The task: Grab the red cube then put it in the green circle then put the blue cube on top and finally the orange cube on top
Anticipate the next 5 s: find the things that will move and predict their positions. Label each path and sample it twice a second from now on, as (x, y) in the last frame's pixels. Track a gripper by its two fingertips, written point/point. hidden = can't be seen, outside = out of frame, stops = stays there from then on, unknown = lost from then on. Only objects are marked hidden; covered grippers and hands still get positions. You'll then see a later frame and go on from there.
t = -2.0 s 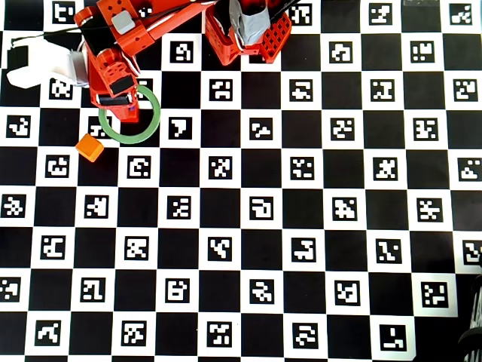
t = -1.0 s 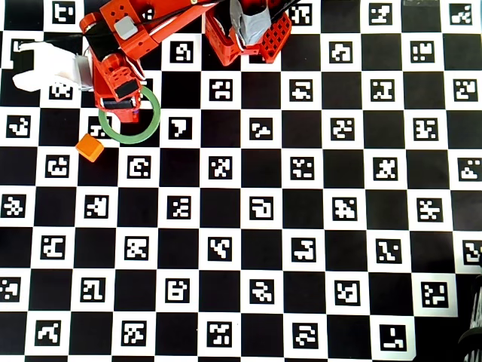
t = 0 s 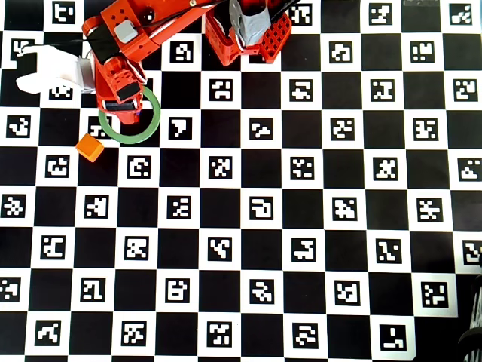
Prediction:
red robot gripper: (130, 118)/(128, 97) (128, 118)/(127, 97) (128, 118)/(127, 97) (128, 120)/(127, 98) (127, 128)/(126, 97) (126, 136)/(125, 97) (128, 141)/(126, 97) (130, 141)/(127, 96) (115, 139)/(117, 90) (102, 143)/(105, 92) (88, 155)/(95, 105)

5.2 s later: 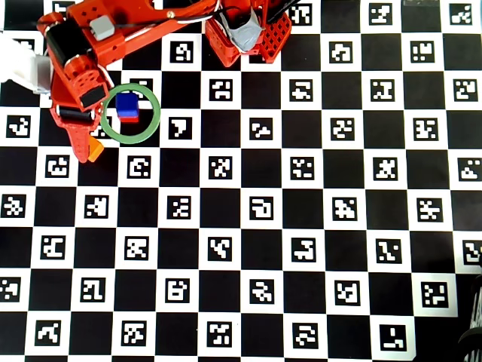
red robot gripper: (83, 161)/(91, 112) (84, 168)/(90, 120) (85, 175)/(88, 129) (86, 181)/(88, 135) (85, 183)/(88, 137) (84, 184)/(89, 138) (82, 186)/(90, 139) (80, 186)/(91, 139) (78, 187)/(94, 140) (75, 186)/(94, 140) (71, 187)/(95, 140)

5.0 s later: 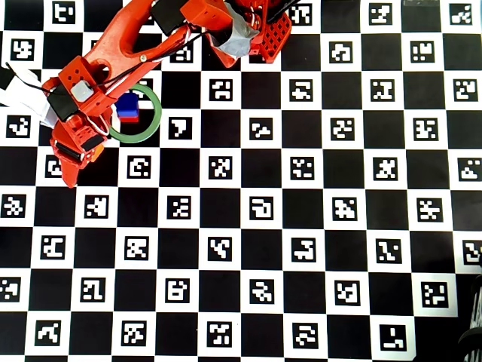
orange cube: (90, 148) (90, 148) (90, 147) (81, 149) (80, 133) (76, 106) (91, 90) (114, 90) (123, 91) (127, 94) (124, 97)
red robot gripper: (71, 187)/(95, 140) (75, 176)/(94, 138) (83, 156)/(95, 139) (75, 159)/(87, 141) (73, 144)/(85, 125) (69, 121)/(80, 99) (87, 104)/(93, 83) (111, 106)/(115, 83) (121, 108)/(122, 84) (126, 110)/(125, 86) (123, 114)/(122, 90)

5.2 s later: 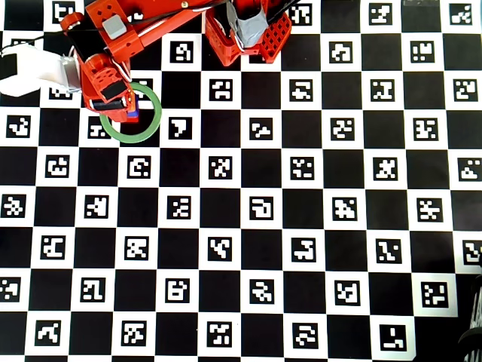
red robot gripper: (122, 116)/(121, 91) (123, 116)/(122, 91) (123, 116)/(122, 91) (124, 117)/(123, 91) (124, 123)/(122, 91) (125, 135)/(122, 91) (124, 143)/(120, 89) (122, 140)/(117, 85) (102, 129)/(108, 80) (128, 135)/(136, 107) (188, 150)/(188, 135)

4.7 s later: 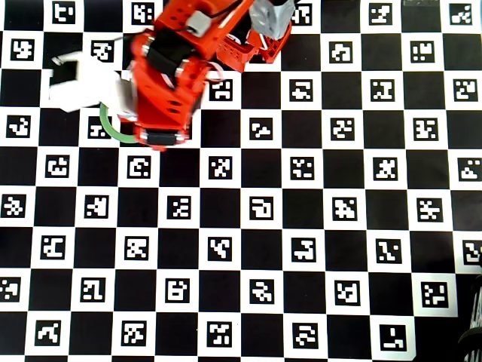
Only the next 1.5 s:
red robot gripper: (160, 149)/(167, 124) (207, 151)/(202, 143) (229, 139)/(221, 135) (239, 131)/(232, 128)

